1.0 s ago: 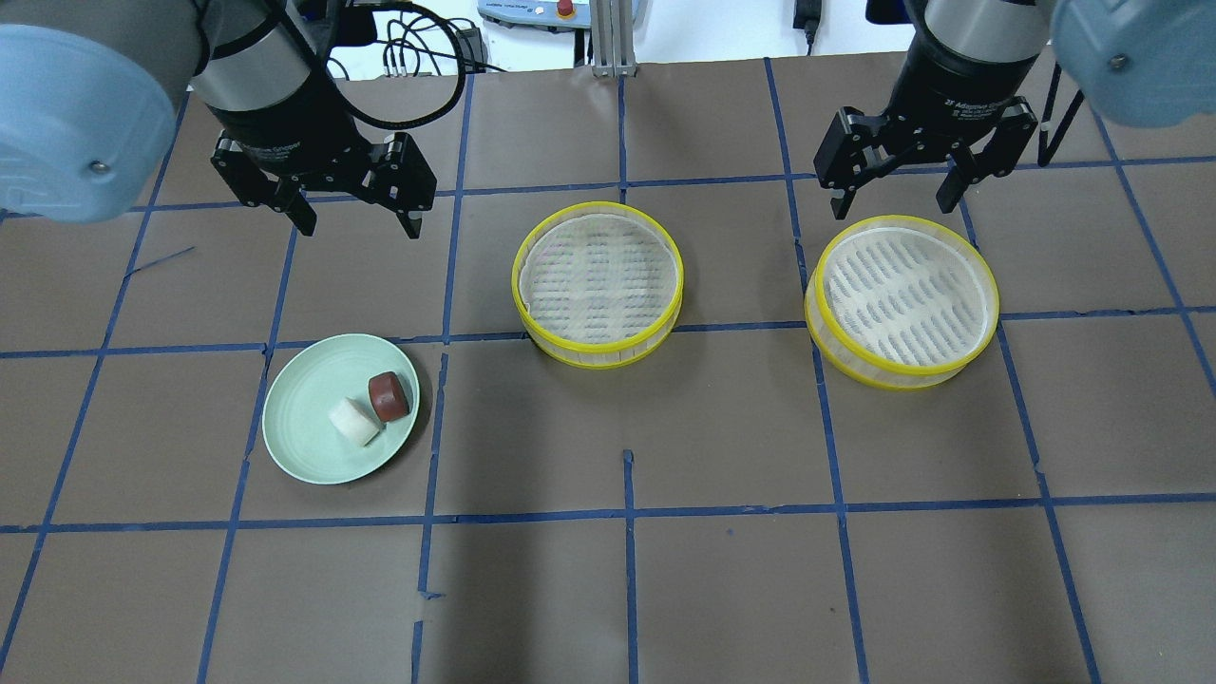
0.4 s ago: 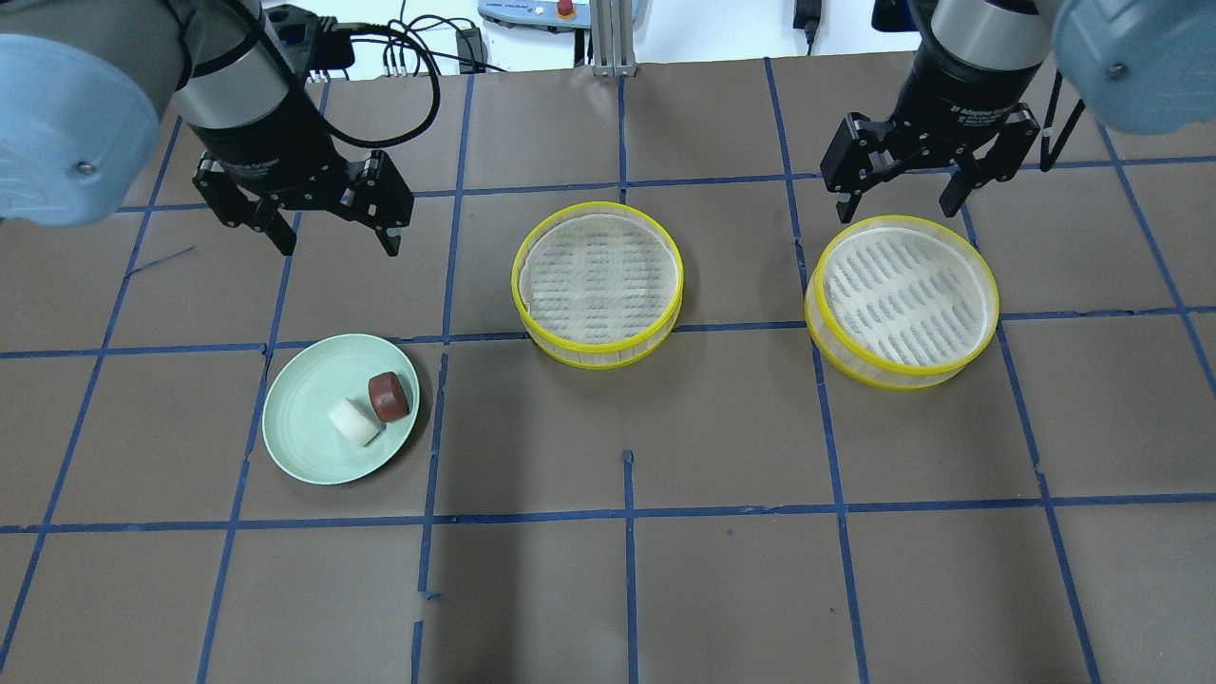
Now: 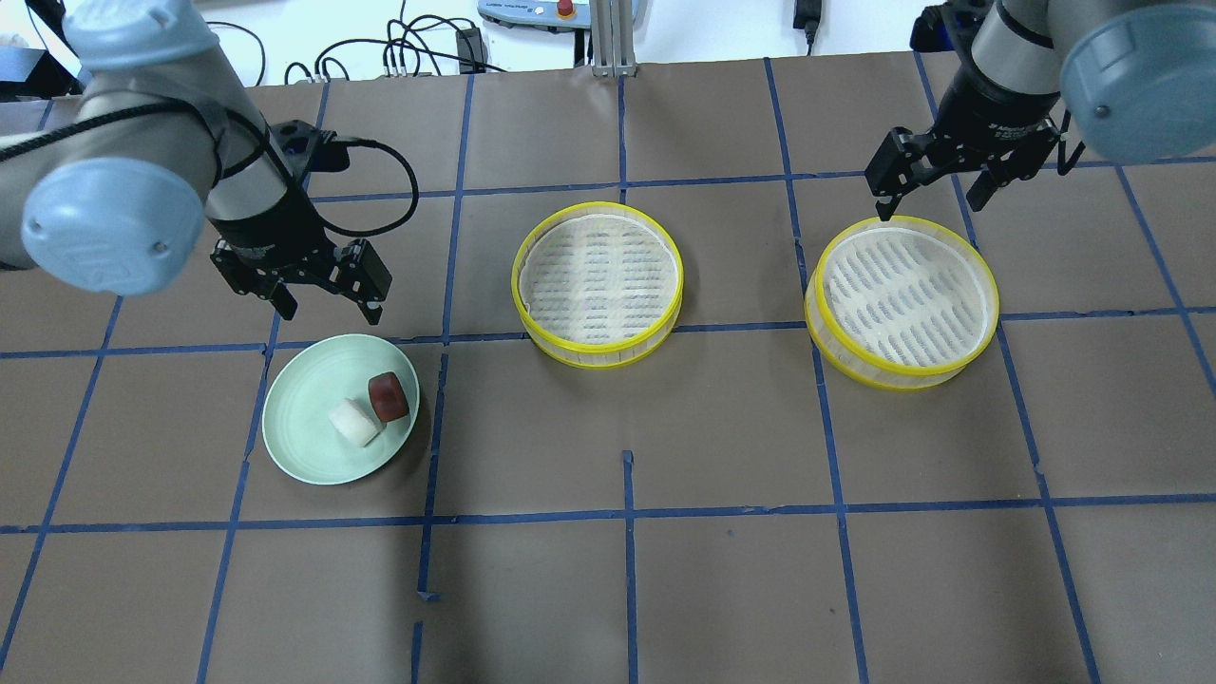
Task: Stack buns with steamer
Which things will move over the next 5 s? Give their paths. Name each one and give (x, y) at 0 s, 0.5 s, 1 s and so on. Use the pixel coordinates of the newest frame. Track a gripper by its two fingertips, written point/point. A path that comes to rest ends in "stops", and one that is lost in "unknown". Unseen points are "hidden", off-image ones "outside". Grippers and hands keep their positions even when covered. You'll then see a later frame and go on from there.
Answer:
white bun: (353, 422) (353, 422) (353, 422) (363, 387) (377, 339) (417, 292) (544, 250) (550, 246) (556, 241) (560, 237) hidden
yellow-rimmed steamer basket: (903, 302) (903, 302) (903, 302) (900, 300) (896, 298) (895, 291) (896, 268) (814, 246) (732, 225) (659, 215) (610, 238)
robot's left gripper: (296, 314)/(375, 317) (304, 389)/(368, 401) (304, 400)/(351, 427) (319, 406)/(333, 414) (316, 365)/(321, 368) (406, 295)/(409, 295) (533, 257)/(537, 255) (526, 262)/(560, 248) (418, 303)/(480, 296) (350, 397)/(404, 397) (363, 410)/(397, 410)
robot's right gripper: (882, 215)/(966, 206) (934, 239)/(1008, 229) (944, 279)/(1013, 270) (943, 296)/(1007, 290) (967, 292)/(982, 290) (976, 280)/(983, 279) (987, 254)/(994, 254) (956, 224)/(963, 225) (849, 209)/(856, 211) (738, 232)/(744, 234) (675, 256)/(681, 258)

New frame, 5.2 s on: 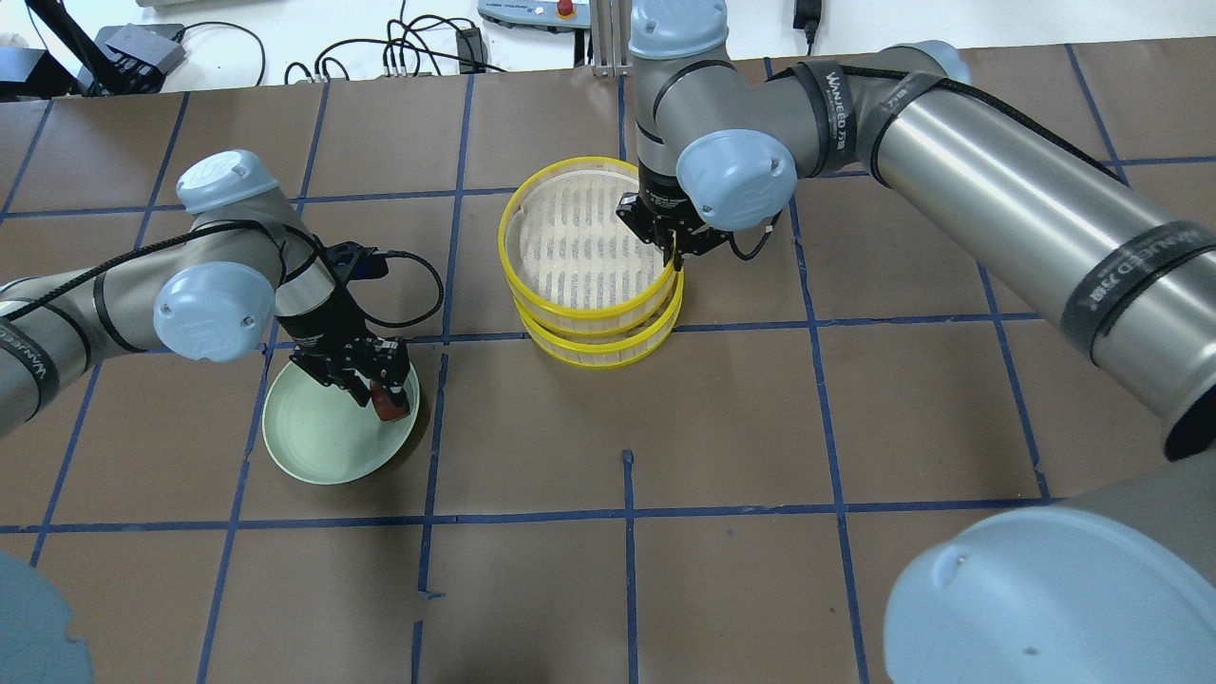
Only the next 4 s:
brown bun: (388, 395) (388, 394) (387, 386) (372, 346) (429, 274) (550, 238) (626, 284) (648, 281) (646, 285)
robot's left gripper: (369, 404)/(402, 403) (373, 399)/(403, 399) (383, 393)/(387, 393) (366, 354)/(370, 354) (420, 277)/(423, 275) (548, 237)/(551, 234) (530, 241)/(569, 209) (379, 241)/(455, 224) (281, 253)/(372, 254)
robot's right gripper: (672, 263)/(678, 265) (679, 275)/(685, 276) (679, 273)/(685, 274) (683, 282)/(689, 283) (679, 278)/(696, 282) (728, 199)/(807, 209) (807, 175)/(904, 181) (850, 179)/(951, 180) (855, 191)/(958, 191)

